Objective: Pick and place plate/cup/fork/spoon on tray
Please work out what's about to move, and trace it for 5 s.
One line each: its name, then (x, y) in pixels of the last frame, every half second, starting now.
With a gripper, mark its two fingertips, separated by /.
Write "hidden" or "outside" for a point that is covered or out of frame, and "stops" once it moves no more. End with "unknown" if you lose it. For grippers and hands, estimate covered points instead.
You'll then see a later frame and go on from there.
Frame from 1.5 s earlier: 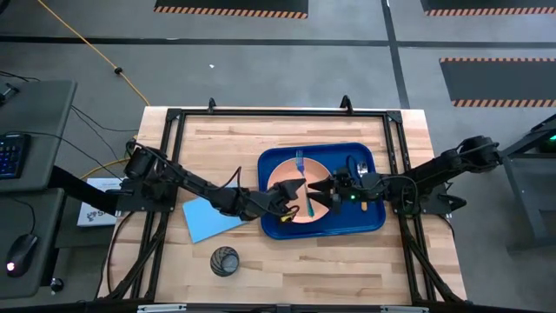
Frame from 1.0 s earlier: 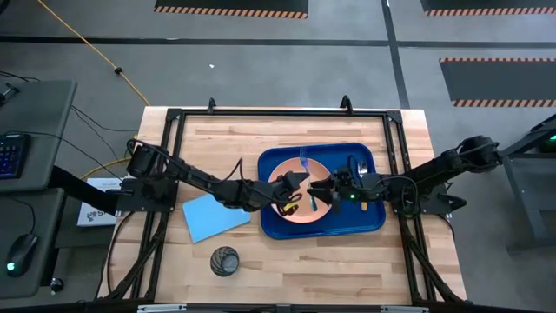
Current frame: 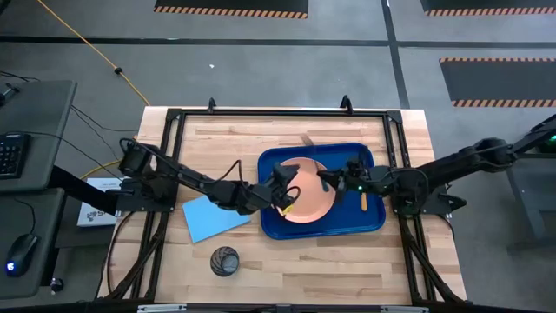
fork with teal handle: (316, 165) (329, 171) (342, 177) (350, 182) (351, 185) (353, 188) stops
robot's left gripper: (299, 166)/(297, 172) (277, 171)/(277, 182) (263, 186)/(264, 199) (248, 186)/(249, 199) (248, 187)/(249, 200) (248, 187)/(249, 200) (248, 187)/(249, 200) (252, 191)/(252, 204) (252, 200)/(252, 212) (231, 238)/(230, 250) (230, 235)/(229, 246)
robot's right gripper: (317, 174)/(317, 174) (343, 174)/(343, 174) (350, 189)/(350, 189) (347, 194)/(347, 194) (347, 194)/(348, 194) (348, 192)/(354, 192) (345, 182)/(351, 180) (327, 198)/(329, 187) (315, 191)/(318, 181) stops

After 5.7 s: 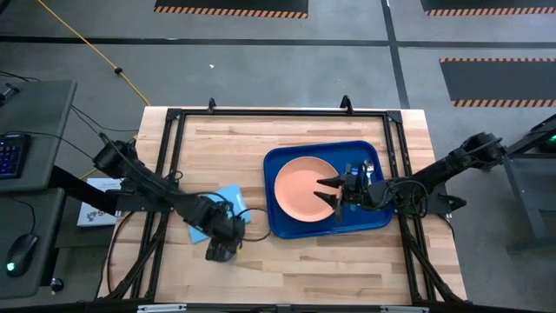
dark translucent cup: (225, 248) (259, 180) (268, 157) (272, 162) (274, 163) (274, 163) (275, 163) stops
robot's left gripper: (229, 235)/(229, 237) (261, 165)/(260, 165) (266, 146)/(266, 146) (275, 154)/(275, 154) (274, 152)/(274, 154) (275, 154)/(275, 155) (275, 154)/(275, 155) (276, 153)/(276, 156) (276, 150)/(277, 157) (274, 144)/(275, 152) (274, 135)/(275, 144)

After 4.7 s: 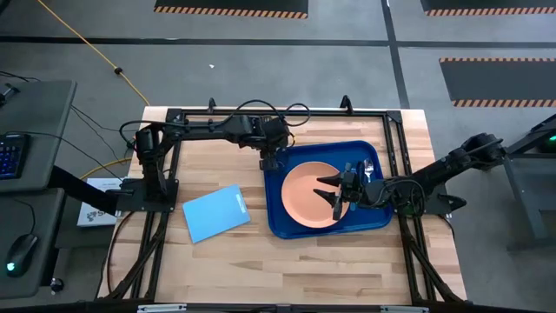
robot's left gripper: (273, 141)/(274, 149) (273, 125)/(274, 133) (269, 136)/(272, 145) (252, 157)/(253, 167) (250, 162)/(251, 172) (250, 160)/(251, 169) (240, 155)/(242, 164) (227, 161)/(227, 161) (226, 170)/(226, 170) stops
robot's right gripper: (314, 190)/(317, 181) (314, 191)/(317, 181) (314, 191)/(317, 181) (322, 183)/(324, 174) (357, 163)/(358, 155) (358, 164)/(359, 156) (358, 165)/(359, 156) (357, 165)/(359, 157) (357, 165)/(359, 157) (357, 166)/(358, 158) (356, 166)/(357, 164)

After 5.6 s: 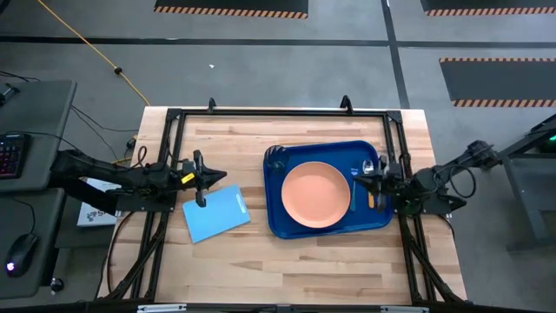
robot's right gripper: (353, 177)/(353, 177) (357, 181)/(357, 181) (354, 184)/(354, 184) (355, 198)/(355, 198) (353, 190)/(353, 190) (348, 182)/(348, 182) (344, 185)/(344, 185) stops

